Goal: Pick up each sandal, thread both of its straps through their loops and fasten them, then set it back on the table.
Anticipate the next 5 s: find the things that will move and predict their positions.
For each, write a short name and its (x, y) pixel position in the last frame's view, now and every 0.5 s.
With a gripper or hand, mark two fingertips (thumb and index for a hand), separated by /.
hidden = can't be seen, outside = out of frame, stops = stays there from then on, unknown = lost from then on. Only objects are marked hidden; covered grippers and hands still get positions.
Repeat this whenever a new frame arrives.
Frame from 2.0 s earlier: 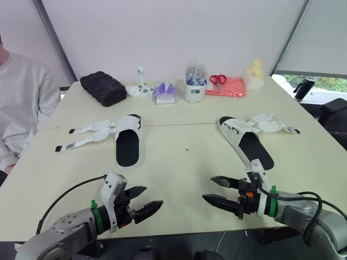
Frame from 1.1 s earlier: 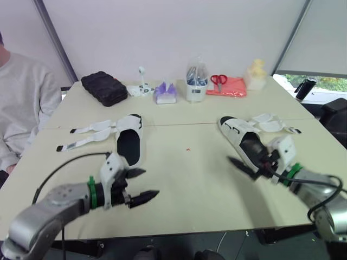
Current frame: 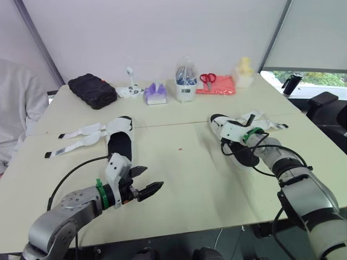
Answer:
white sandal with black insole: (237, 138) (229, 144) (208, 164) (202, 169) (202, 170) (203, 170) (206, 170) (204, 170) (203, 169) (204, 167) (207, 167)
left gripper: (147, 167)/(164, 183) (146, 168)/(162, 183) (146, 169)/(162, 184) (154, 165)/(167, 180) (165, 163)/(172, 175) (176, 173)/(176, 176) (179, 173)/(178, 176) stops
right gripper: (226, 125)/(225, 133) (217, 131)/(218, 135) (194, 159)/(197, 161) (199, 156)/(202, 165) (219, 139)/(219, 156) (242, 117)/(229, 132) (203, 115)/(208, 127) (197, 122)/(200, 129) (195, 125)/(197, 128) (196, 138)/(197, 141) (197, 160)/(200, 165)

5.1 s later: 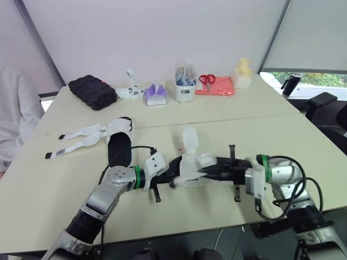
white sandal with black insole: (208, 168) (212, 172) (213, 172) (215, 172) (217, 172) (217, 172) (217, 171) (216, 170) (217, 170) (219, 173) (221, 177)
left gripper: (179, 174)/(179, 177) (181, 174)/(181, 177) (184, 175)/(183, 177) (188, 175)/(187, 178) (189, 175)/(189, 178) (190, 177)/(190, 180) (190, 176)/(190, 179) (190, 174)/(189, 177) stops
right gripper: (198, 170)/(201, 175) (215, 160)/(221, 184) (256, 132)/(240, 150) (258, 141)/(240, 153) (226, 183)/(219, 195) (212, 199)/(208, 206) (209, 180)/(207, 181) (213, 156)/(212, 157) (214, 152)/(213, 154) (213, 155)/(212, 157) (212, 159)/(211, 161)

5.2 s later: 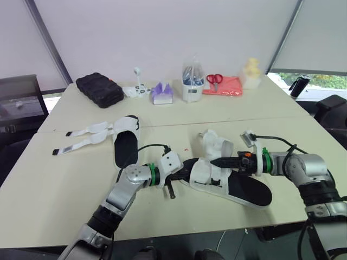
white sandal with black insole: (222, 179) (223, 178) (225, 181) (226, 183) (226, 181) (226, 183) (226, 184) (227, 184) (228, 183) (230, 185) (232, 182)
left gripper: (190, 173)/(189, 175) (190, 173)/(190, 175) (192, 173)/(191, 175) (192, 173)/(192, 176) (192, 173)/(192, 176) (192, 174)/(192, 177) (192, 177)/(192, 180) (193, 181)/(192, 184) (195, 184)/(195, 187) (198, 186)/(197, 189) (201, 190)/(200, 193)
right gripper: (211, 161)/(210, 162) (213, 157)/(212, 159) (210, 160)/(209, 162) (213, 166)/(212, 168) (216, 153)/(215, 155) (219, 161)/(217, 162) (217, 163)/(216, 165) (215, 168)/(214, 170) (220, 179)/(218, 183) (246, 183)/(237, 196) (240, 196)/(231, 206)

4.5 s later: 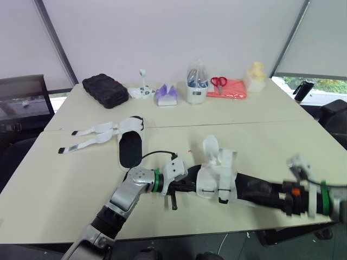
left gripper: (198, 186)/(197, 189) (201, 191)/(200, 193) (202, 192)/(201, 194) (202, 192)/(201, 195) (201, 194)/(200, 196) (203, 193)/(201, 196) (205, 193)/(204, 196) (206, 195)/(205, 197) (211, 197)/(210, 200) stops
right gripper: (247, 183)/(238, 197) (239, 196)/(231, 207) (233, 201)/(228, 209) (228, 205)/(225, 209) (223, 202)/(221, 205) (226, 211)/(224, 214) (231, 215)/(228, 218) (240, 204)/(238, 208) (231, 174)/(230, 177) (223, 159)/(223, 162) (224, 145)/(223, 147)
human hand: outside outside outside outside outside outside outside outside outside (309, 117)/(303, 107) (312, 117)/(309, 113)

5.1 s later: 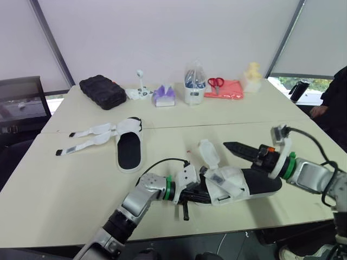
white sandal with black insole: (236, 183) (235, 182) (235, 182) (236, 183) (236, 183) (236, 182) (235, 182) (232, 180) (233, 178) (234, 175) (233, 175)
left gripper: (212, 198)/(211, 201) (211, 198)/(210, 200) (211, 198)/(210, 200) (212, 198)/(211, 201) (212, 198)/(211, 201) (212, 198)/(211, 201) (211, 198)/(210, 201) (212, 197)/(211, 200) (213, 195)/(212, 198) (212, 187)/(211, 190) (211, 187)/(210, 190)
right gripper: (224, 143)/(223, 145) (223, 155)/(221, 168) (209, 162)/(206, 175) (201, 169)/(200, 180) (198, 166)/(198, 172) (206, 149)/(205, 152) (215, 144)/(214, 147) (216, 151)/(217, 154) (225, 143)/(217, 148) (209, 134)/(208, 136) (196, 140)/(195, 141)
human hand: (312, 118)/(310, 114) outside (332, 99)/(327, 102) (331, 110)/(327, 111) outside outside outside outside outside outside outside

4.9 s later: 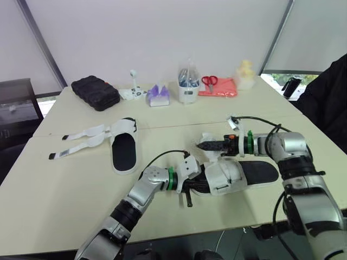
right gripper: (198, 144)/(196, 146) (189, 122)/(188, 123) (191, 125)/(190, 126) (198, 142)/(198, 144) (211, 161)/(212, 163) (230, 179)/(232, 185) (263, 162)/(259, 172) (274, 132)/(269, 138) (267, 135)/(255, 137) (262, 154)/(246, 157) (259, 171)/(247, 176)

